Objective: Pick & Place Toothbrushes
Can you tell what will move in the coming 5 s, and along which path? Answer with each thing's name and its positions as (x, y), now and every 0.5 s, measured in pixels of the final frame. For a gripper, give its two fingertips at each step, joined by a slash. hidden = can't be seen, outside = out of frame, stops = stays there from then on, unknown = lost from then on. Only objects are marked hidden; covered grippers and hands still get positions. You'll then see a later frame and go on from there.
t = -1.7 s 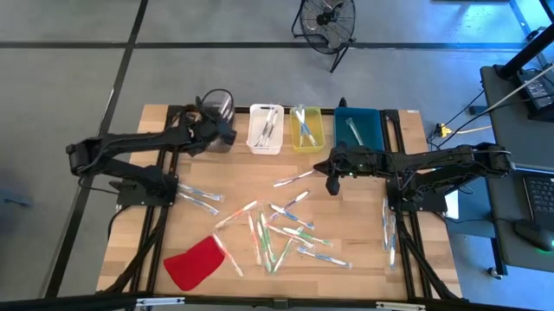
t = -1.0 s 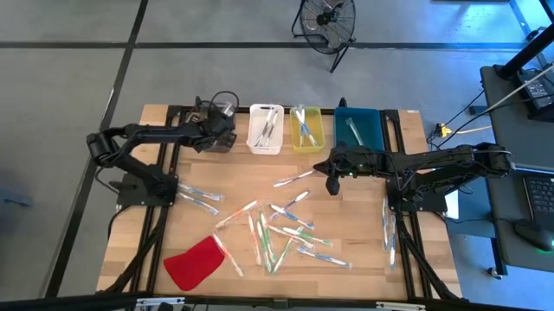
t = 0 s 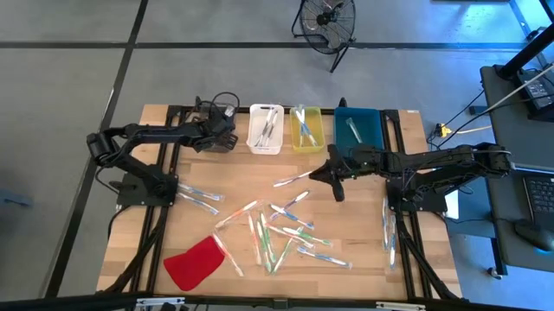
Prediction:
purple wrapped toothbrush: (289, 205) (289, 205) (289, 205) (289, 205) (289, 205) (289, 205) (288, 202) (296, 194) (298, 188) (294, 181) (291, 176)
blue wrapped toothbrush: (292, 216) (292, 216) (292, 216) (292, 216) (292, 216) (292, 216) (291, 213) (295, 207) (297, 204) (298, 206) (297, 210)
robot's left gripper: (216, 128)/(223, 132) (215, 124)/(225, 129) (219, 129)/(227, 136) (230, 148)/(238, 156) (234, 170)/(242, 177) (238, 176)/(245, 184) stops
robot's right gripper: (309, 177)/(309, 175) (308, 183)/(307, 172) (306, 184)/(305, 173) (308, 195)/(306, 184) (301, 201)/(298, 191) (301, 202)/(299, 193) (303, 199)/(302, 195) (309, 196)/(308, 194) (315, 188)/(314, 186) (311, 179)/(310, 177) (305, 177)/(305, 175)

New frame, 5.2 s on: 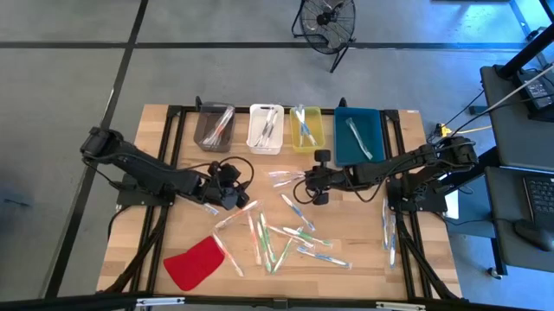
purple wrapped toothbrush: (290, 174) (285, 159) (299, 143) (301, 148) (297, 151) (293, 152) (289, 154) (286, 156) (283, 155) (280, 153) (270, 135)
robot's left gripper: (241, 174)/(248, 182) (258, 178)/(263, 186) (273, 171)/(276, 179) (280, 160)/(282, 168) (284, 153)/(285, 161) (284, 152)/(285, 160) (285, 150)/(286, 158) (285, 149)/(285, 154) (285, 151)/(285, 152) (281, 146)/(281, 147) (264, 123)/(265, 123)
robot's right gripper: (305, 174)/(305, 173) (303, 165)/(303, 163) (313, 151)/(314, 149) (313, 160)/(314, 158) (307, 160)/(307, 158) (297, 165)/(297, 163) (294, 167)/(294, 166) (293, 167)/(294, 166) (293, 167)/(294, 165) (292, 171)/(296, 160) (293, 173)/(297, 161)

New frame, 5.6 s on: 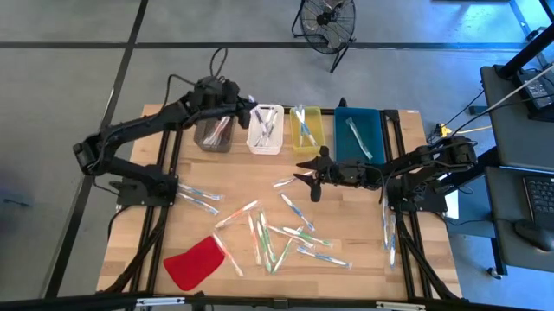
robot's left gripper: (256, 104)/(257, 104) (260, 103)/(260, 103) (262, 109)/(262, 109) (257, 110)/(257, 111) (260, 115)/(261, 115) (260, 113)/(262, 115) (258, 112)/(264, 116) (255, 111)/(261, 116) (258, 119)/(263, 125) (262, 145)/(265, 151) (264, 169)/(267, 176)
robot's right gripper: (293, 174)/(296, 165) (293, 174)/(296, 165) (293, 174)/(296, 165) (294, 174)/(296, 166) (293, 174)/(296, 165) (294, 174)/(296, 166) (293, 176)/(296, 167) (290, 184)/(291, 175) (291, 193)/(291, 184) (302, 212)/(300, 200) (305, 227)/(304, 214)

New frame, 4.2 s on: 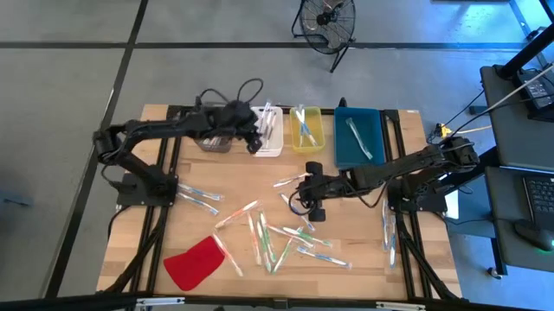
blue wrapped toothbrush: (297, 212) (297, 212) (297, 212) (297, 212) (298, 211) (299, 208) (304, 209) (303, 203) (299, 186) (294, 155) (300, 125)
robot's left gripper: (259, 130)/(263, 136) (264, 157)/(267, 163) (264, 174)/(267, 180) (258, 178)/(261, 185) (257, 177)/(261, 184) (257, 177)/(260, 184) (253, 178)/(257, 185) (252, 181)/(255, 188) (250, 192)/(253, 199) (246, 205)/(248, 212) (240, 209)/(242, 216)
robot's right gripper: (297, 199)/(296, 189) (303, 219)/(302, 207) (305, 227)/(306, 215) (306, 227)/(309, 217) (307, 222)/(311, 212) (313, 215)/(314, 213) (315, 215)/(315, 214) (317, 210)/(317, 210) (314, 191)/(314, 191) (307, 165)/(307, 165) (310, 141)/(310, 141)

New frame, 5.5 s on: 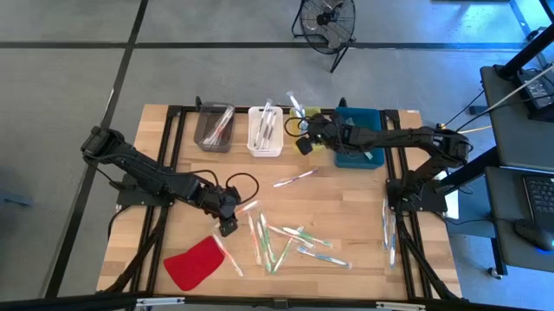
blue wrapped toothbrush: (299, 111) (299, 117) (300, 119) (300, 122) stops
orange wrapped toothbrush: (237, 214) (237, 214) (237, 214) (237, 214) (237, 214) (237, 214) (237, 214) (237, 214) (238, 215) (238, 212) (239, 202)
robot's left gripper: (234, 215)/(236, 221) (233, 214)/(236, 220) (233, 214)/(236, 220) (234, 212)/(236, 219) (229, 210)/(234, 221) (228, 208)/(234, 220) (231, 210)/(235, 222) (228, 210)/(232, 220) (231, 213)/(232, 215) (231, 212)/(232, 213) (235, 207)/(235, 208)
robot's right gripper: (309, 126)/(309, 126) (308, 131)/(308, 130) (310, 133)/(310, 133) (309, 136)/(311, 135) (308, 135)/(313, 131) (318, 128)/(324, 124) (325, 126)/(329, 123) (325, 128)/(330, 124) (327, 138)/(331, 135) (330, 148)/(332, 146) (337, 165)/(337, 165)

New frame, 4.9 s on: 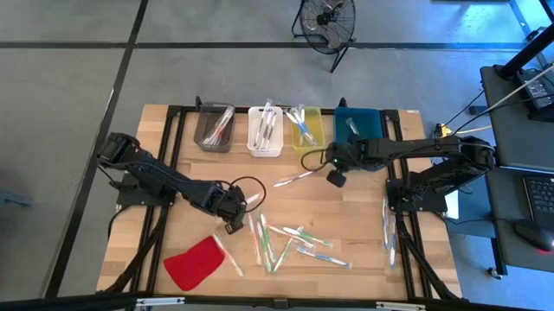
orange wrapped toothbrush: (240, 208) (235, 178) (224, 143) (216, 116) (217, 115) (217, 120) (216, 123) stops
robot's left gripper: (234, 210)/(234, 211) (235, 187)/(236, 188) (228, 145)/(229, 146) (211, 121)/(212, 121) (211, 120)/(212, 120) (209, 123)/(210, 123) (209, 124)/(210, 125) (208, 125)/(212, 128) (206, 124)/(214, 131) (211, 123)/(219, 130) (223, 150)/(229, 159)
robot's right gripper: (336, 160)/(336, 160) (338, 177)/(338, 176) (330, 192)/(331, 191) (321, 198)/(321, 198) (321, 198)/(321, 198) (321, 199)/(321, 197) (321, 199)/(321, 197) (321, 198)/(321, 198) (312, 195)/(313, 190) (301, 179)/(304, 168) (307, 165)/(308, 154)

